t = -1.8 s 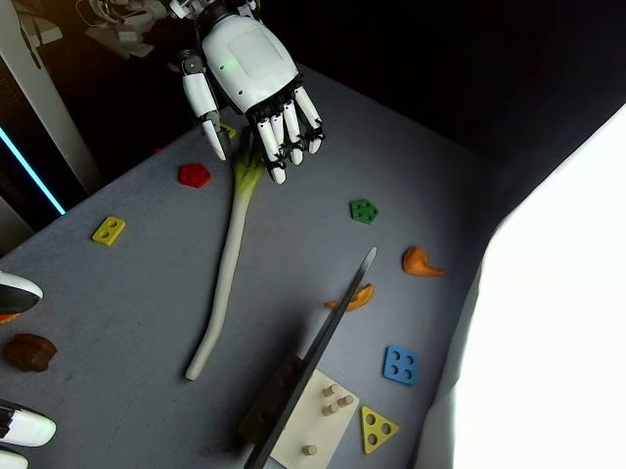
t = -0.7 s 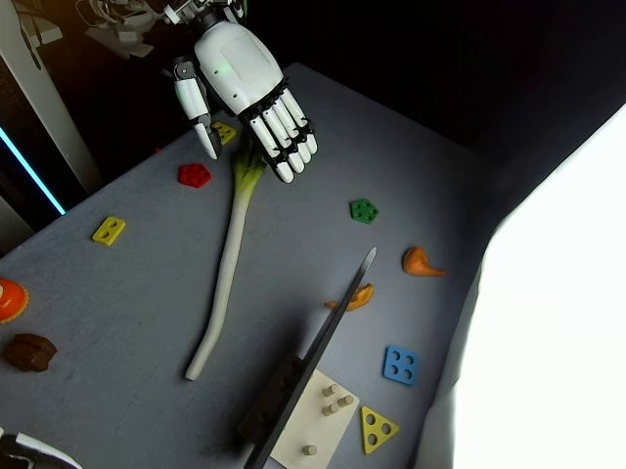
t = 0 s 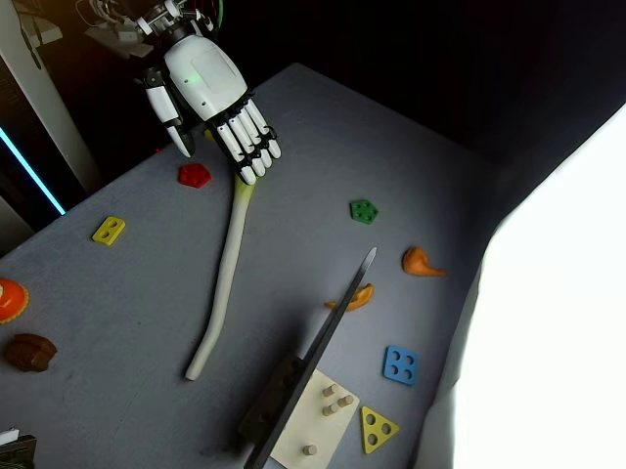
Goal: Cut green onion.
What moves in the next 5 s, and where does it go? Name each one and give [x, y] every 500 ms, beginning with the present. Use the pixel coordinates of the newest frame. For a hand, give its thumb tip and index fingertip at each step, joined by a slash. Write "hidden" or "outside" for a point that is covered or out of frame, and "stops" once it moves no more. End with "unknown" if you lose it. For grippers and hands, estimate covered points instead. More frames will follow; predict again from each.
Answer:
kitchen knife with orange handle: [298, 383] [298, 383] [298, 383] [298, 383] [298, 383] [298, 384] [295, 385] [291, 388] [294, 390] [313, 392] [323, 383]
right robot hand: [190, 156]/[252, 184] [178, 163]/[242, 192] [179, 167]/[240, 195] [185, 172]/[245, 198] [191, 177]/[250, 200] [189, 179]/[248, 202] [186, 181]/[245, 204] [189, 182]/[249, 204] [193, 183]/[253, 204] [186, 182]/[248, 204] [185, 181]/[248, 202]

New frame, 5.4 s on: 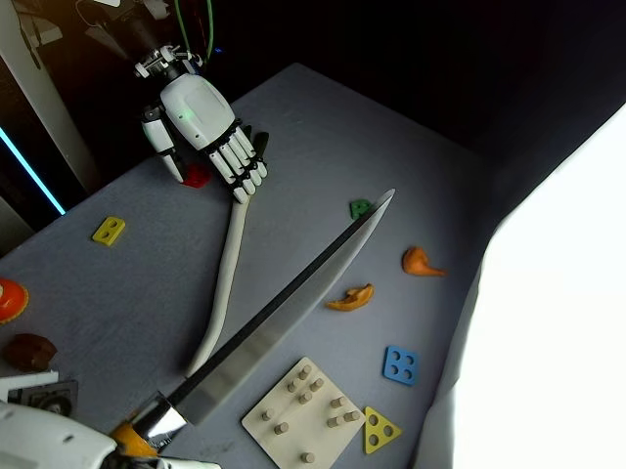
green onion: [232, 250] [230, 249] [229, 249] [230, 250] [230, 250] [230, 251] [230, 251] [230, 252] [231, 253] [230, 256] [228, 262]
kitchen knife with orange handle: [246, 350] [191, 269] [171, 268] [182, 263] [182, 268] [177, 277] [175, 290] [177, 311] [180, 332] [208, 352] [275, 370]
left robot hand: [132, 457]/[201, 467] [64, 308]/[106, 369] [77, 280]/[105, 338] [112, 271]/[138, 324] [115, 277]/[143, 328] [111, 285]/[139, 336] [98, 305]/[129, 357] [73, 346]/[109, 400] [49, 386]/[88, 443] [34, 410]/[76, 467] outside

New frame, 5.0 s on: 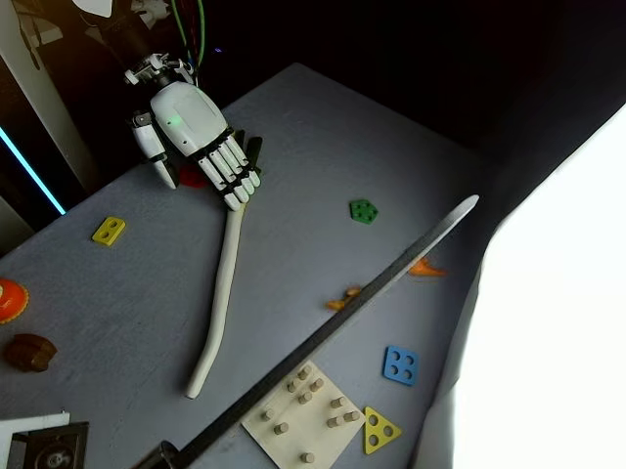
kitchen knife with orange handle: [282, 371] [315, 393] [313, 394] [315, 396] [314, 398] [303, 392] [293, 386] [291, 386] [294, 387] [299, 388] [300, 389]
right robot hand: [175, 189]/[237, 209] [186, 190]/[248, 215] [190, 199]/[250, 231] [189, 199]/[249, 237] [189, 201]/[246, 242] [190, 203]/[245, 246] [192, 204]/[246, 248] [194, 203]/[247, 248] stops

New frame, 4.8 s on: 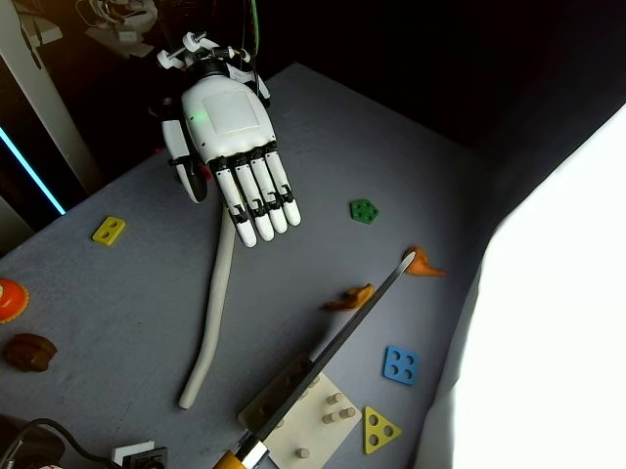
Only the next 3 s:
left robot hand: outside outside outside outside [115, 459]/[200, 467] [134, 376]/[117, 452] [38, 391]/[24, 467]
right robot hand: [199, 202]/[251, 246] [196, 201]/[251, 246] [196, 201]/[250, 246] [193, 200]/[247, 245] [189, 199]/[245, 244] [174, 192]/[230, 238] [162, 188]/[210, 226]

